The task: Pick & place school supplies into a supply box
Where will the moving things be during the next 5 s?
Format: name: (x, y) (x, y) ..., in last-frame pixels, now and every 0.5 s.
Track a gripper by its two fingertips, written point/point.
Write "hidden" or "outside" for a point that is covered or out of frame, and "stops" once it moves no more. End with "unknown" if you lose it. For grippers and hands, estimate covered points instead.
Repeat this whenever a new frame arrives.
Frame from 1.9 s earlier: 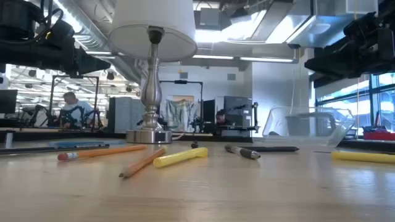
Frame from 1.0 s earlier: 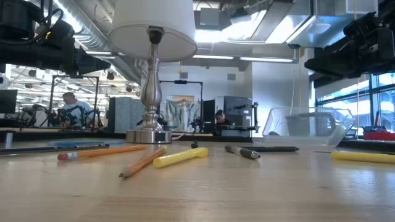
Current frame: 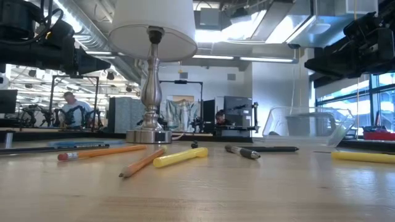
robot's left gripper: (110, 66)/(110, 66) (110, 66)/(110, 66) (110, 66)/(110, 66) (110, 66)/(110, 66) (110, 66)/(110, 66) (110, 66)/(110, 66) (110, 66)/(110, 66) (110, 66)/(110, 66) (110, 66)/(110, 66) (110, 66)/(110, 66) (107, 48)/(106, 47)
robot's right gripper: (307, 64)/(305, 66) (307, 64)/(305, 66) (307, 64)/(305, 66) (307, 64)/(305, 66) (307, 64)/(305, 66) (307, 64)/(305, 66) (309, 56)/(306, 59) (308, 56)/(306, 59) (304, 62)/(302, 65) (306, 55)/(301, 67) (304, 46)/(301, 55)

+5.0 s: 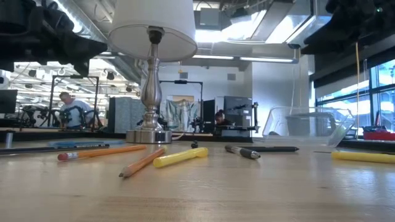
red pen: hidden hidden hidden hidden hidden hidden hidden hidden (301, 70) (276, 65) (288, 91)
robot's right gripper: (304, 46)/(301, 55) (345, 93)/(347, 101) outside outside outside outside outside outside (287, 55)/(288, 56) (285, 72)/(287, 71) (298, 95)/(299, 94)

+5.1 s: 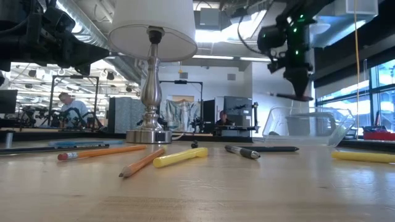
red pen: (291, 97) (304, 110) (317, 114) (327, 122) (324, 134) (318, 144) (314, 144) stops
clear plastic supply box: (307, 126) (308, 126) (310, 127) (314, 128) (314, 131) (312, 134) (307, 134) stops
robot's right gripper: (301, 100)/(301, 99) (315, 112)/(315, 110) (321, 111)/(322, 110) (354, 133)/(353, 131) (365, 152)/(364, 149) (335, 149)/(334, 145) (329, 145)/(328, 141) (309, 115)/(311, 113) (318, 96)/(314, 98) (356, 135)/(349, 132) (360, 168)/(351, 163)

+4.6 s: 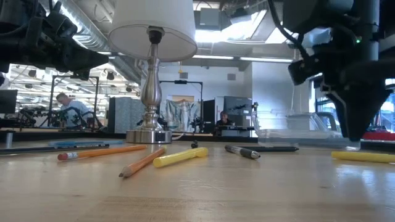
yellow highlighter: (367, 157) (369, 158) (371, 158) (369, 155) (353, 137) (313, 121) (316, 138) (316, 142) stops
robot's right gripper: (356, 143)/(349, 139) (363, 172)/(353, 167) (349, 168)/(339, 162) (346, 167)/(343, 164) (324, 127)/(322, 127) (285, 96)/(285, 95) (275, 101)/(275, 101) (261, 113)/(260, 114) (254, 141)/(249, 140) (254, 157)/(248, 155) (254, 155)/(252, 154)

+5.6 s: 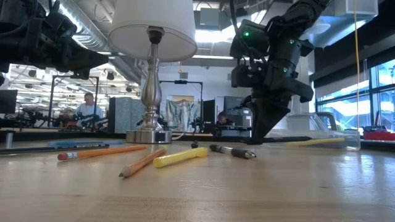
black pen: (276, 140) (278, 126) (291, 104) (304, 109) (312, 128) (319, 144) stops
robot's right gripper: (256, 141)/(254, 141) (254, 128)/(252, 128) (272, 91)/(271, 91) (288, 120)/(287, 120) (298, 133)/(297, 132) (291, 125)/(290, 123) (257, 74)/(255, 81) (251, 56)/(249, 59) (243, 76)/(243, 76) (236, 82)/(234, 84) (233, 71)/(230, 84)

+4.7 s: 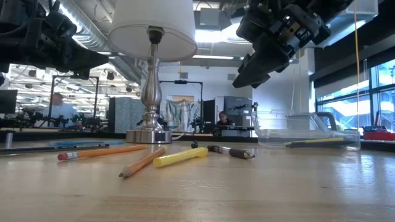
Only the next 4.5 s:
clear pen with black grip: (231, 152) (231, 152) (231, 152) (231, 152) (231, 152) (230, 151) (226, 151) (227, 151) (260, 116) (292, 109)
yellow highlighter: (181, 157) (181, 157) (181, 157) (181, 157) (181, 157) (181, 157) (173, 160) (169, 162) stops
robot's right gripper: (238, 81)/(234, 86) (228, 64)/(227, 79) (245, 76)/(251, 84) (237, 130)/(244, 133) (234, 153)/(242, 154) (242, 159)/(244, 157) (249, 161)/(249, 160) (251, 159)/(251, 159) (283, 116)/(282, 116) (314, 101)/(313, 100)

